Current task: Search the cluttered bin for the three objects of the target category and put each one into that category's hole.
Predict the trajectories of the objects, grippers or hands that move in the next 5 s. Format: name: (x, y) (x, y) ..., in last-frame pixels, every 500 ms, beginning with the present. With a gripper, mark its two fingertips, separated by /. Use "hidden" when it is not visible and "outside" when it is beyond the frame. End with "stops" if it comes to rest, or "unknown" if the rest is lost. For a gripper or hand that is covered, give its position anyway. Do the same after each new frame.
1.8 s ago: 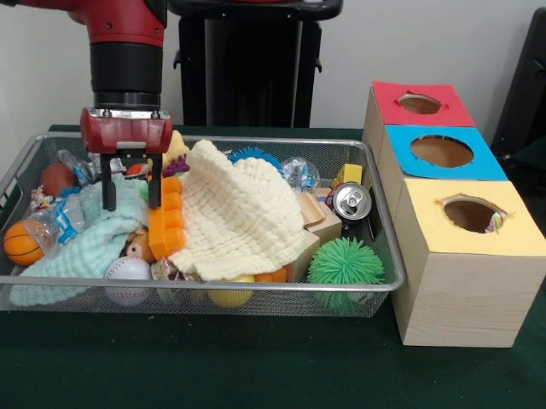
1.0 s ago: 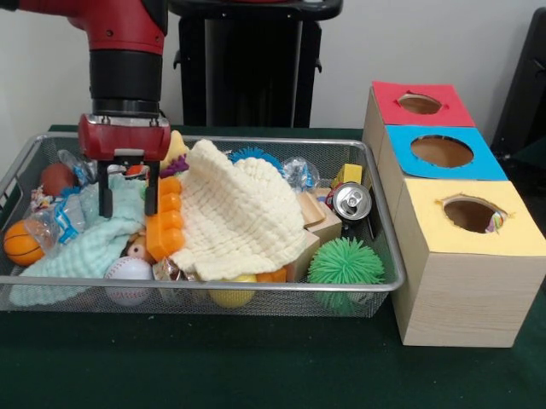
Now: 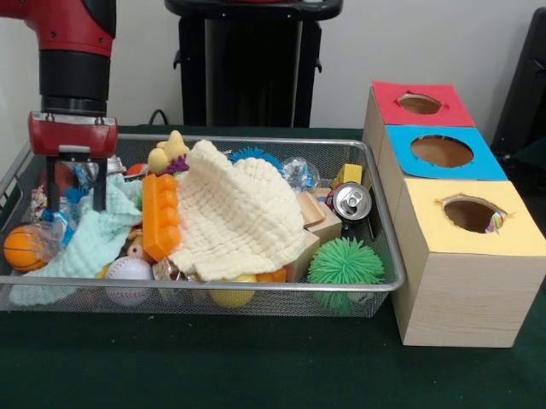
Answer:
long orange building block: (160, 216) (160, 216) (183, 206) (187, 206) (215, 192) (241, 194) (247, 201) stops
mint green cloth: (84, 243) (87, 241) (103, 233) (107, 232) stops
crushed clear plastic bottle: (52, 230) (67, 224) (122, 209) (131, 209) (114, 213) (70, 226) (49, 236) stops
gripper: (89, 210)/(55, 210) (117, 207)/(84, 208) (170, 196)/(139, 201) (174, 199)/(144, 204) (205, 187)/(175, 194) (288, 154)/(259, 163) (280, 128)/(251, 136) (211, 111)/(181, 115) (168, 129)/(138, 132) (135, 142)/(106, 145) (115, 144)/(85, 148)

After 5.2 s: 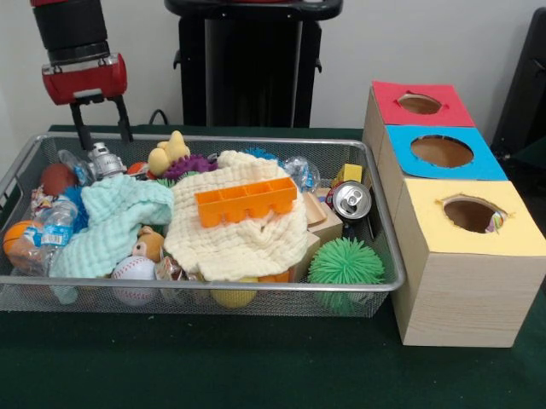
gripper: (121, 144)/(91, 149) (139, 154)/(110, 164) (122, 172)/(91, 183) (108, 181)/(74, 191) (75, 171)/(39, 178) (29, 154)/outside (34, 161)/outside (50, 158)/(16, 163) (66, 156)/(35, 162) (76, 172)/(46, 177) (96, 181)/(68, 187)

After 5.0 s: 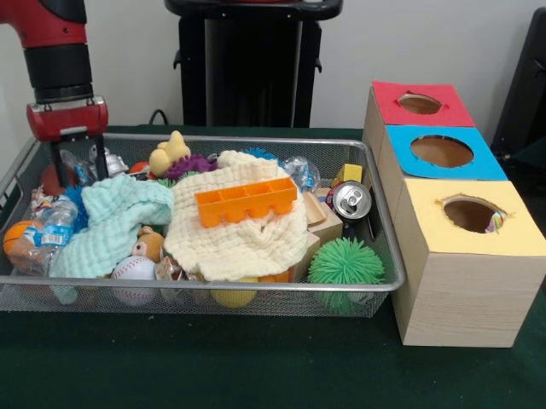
long orange building block: (247, 201) (247, 201) (250, 202) (258, 234) stops
yellow plush duck: (170, 154) (170, 154) (179, 153) (252, 137) (259, 143) stops
crushed red soda can: (136, 181) (136, 181) (151, 177) (228, 158) (352, 222) (361, 223) stops
purple spiky toy: (189, 169) (189, 169) (197, 170) (217, 172) (211, 169) stops
gripper: (96, 180)/(68, 186) (99, 185)/(71, 192) (160, 172)/(134, 183) (255, 159)/(235, 172) (372, 140)/(357, 151) (345, 134)/(328, 144) (314, 141)/(295, 150) (261, 138)/(239, 146) (209, 145)/(185, 152) (136, 164)/(107, 170) (86, 165)/(56, 172)

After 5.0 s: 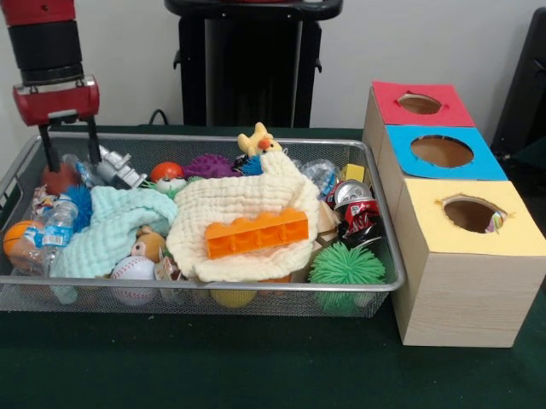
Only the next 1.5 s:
gripper: (87, 165)/(57, 171) (75, 177)/(45, 183) (43, 140)/(12, 145) (12, 131)/outside

